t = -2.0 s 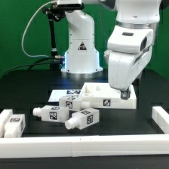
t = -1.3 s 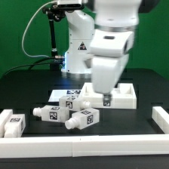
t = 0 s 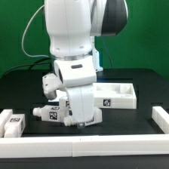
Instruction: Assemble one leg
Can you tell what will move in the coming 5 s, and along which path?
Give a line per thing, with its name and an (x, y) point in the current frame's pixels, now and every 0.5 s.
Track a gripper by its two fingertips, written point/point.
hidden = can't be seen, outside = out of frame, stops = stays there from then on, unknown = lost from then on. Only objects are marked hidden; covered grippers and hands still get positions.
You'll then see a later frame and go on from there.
white tagged table leg: (84, 117) (84, 119) (65, 108) (46, 98) (28, 88) (30, 93) (32, 99) (25, 100) (23, 102) stops
gripper: (79, 125)/(74, 111) (84, 128)/(80, 115) (78, 112)/(76, 107) (34, 90)/(34, 86) (24, 91)/(27, 88) (19, 100)/(24, 95) (26, 104)/(32, 99) (17, 104)/(24, 100) (15, 106)/(27, 98) (30, 97)/(47, 87) (49, 104)/(64, 94)

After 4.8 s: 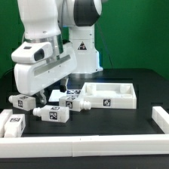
white tagged table leg: (74, 104) (75, 104) (75, 105) (66, 102) (54, 98) (51, 98) stops
gripper: (44, 101)/(59, 91) (54, 108)/(68, 97) (58, 106)/(67, 99) (47, 97)/(54, 93) (39, 96)/(47, 93) (38, 94)/(53, 89) (57, 87)/(79, 84) (62, 89)/(84, 85) (70, 95)/(92, 94) (74, 98)/(95, 97) (81, 98)/(88, 97)

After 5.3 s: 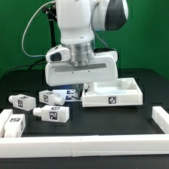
white square tabletop: (112, 92) (113, 85) (110, 85) (115, 95) (119, 106) (124, 116) (125, 118) (129, 122) (130, 124) (129, 124) (128, 124)
gripper: (83, 97)/(85, 97) (81, 89)/(83, 89) (78, 90)/(80, 90) (74, 96)/(76, 96) (77, 103)/(80, 102) (86, 124)/(88, 123) (86, 125)/(88, 124) (89, 129)/(92, 129) (89, 131)/(92, 131) (84, 127)/(103, 127) (77, 103)/(106, 100)

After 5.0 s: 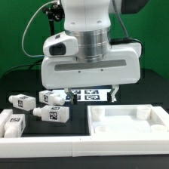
gripper: (77, 103)/(106, 100) (73, 105)/(102, 102) (42, 95)/(69, 90) (39, 98)/(61, 89) (22, 94)/(42, 87) (25, 98)/(46, 93) (26, 102)/(46, 95) (19, 97)/(39, 90) (20, 99)/(40, 93) (16, 102)/(37, 97) (14, 104)/(35, 100)

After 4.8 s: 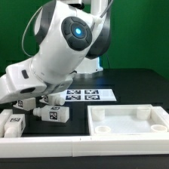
white tagged table leg: (23, 102) (22, 102) (21, 102) (40, 84) (51, 77) (68, 76) (86, 74) (124, 76) (127, 80) (154, 91) (162, 90)
gripper: (14, 102)/(35, 98) (15, 105)/(35, 101) (21, 104)/(30, 102) (36, 89)/(45, 86) (51, 73)/(60, 71) (81, 67)/(92, 65) (86, 62)/(99, 61) (111, 65)/(124, 64) (119, 59)/(133, 61) (145, 71)/(158, 71) (157, 71)/outside

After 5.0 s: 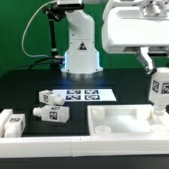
white tagged table leg: (162, 90) (156, 100) (159, 105) (162, 108) (160, 111) (160, 111) (159, 111) (159, 111) (158, 111) (158, 111) (159, 112)
gripper: (157, 71)/outside (149, 84)/(162, 83) (151, 88)/(165, 87) (155, 92)/(167, 92) (154, 95)/(167, 94) (149, 97)/outside (152, 101)/outside (140, 104)/outside (146, 102)/(167, 100) (150, 102)/(165, 102) (156, 101)/(166, 104)

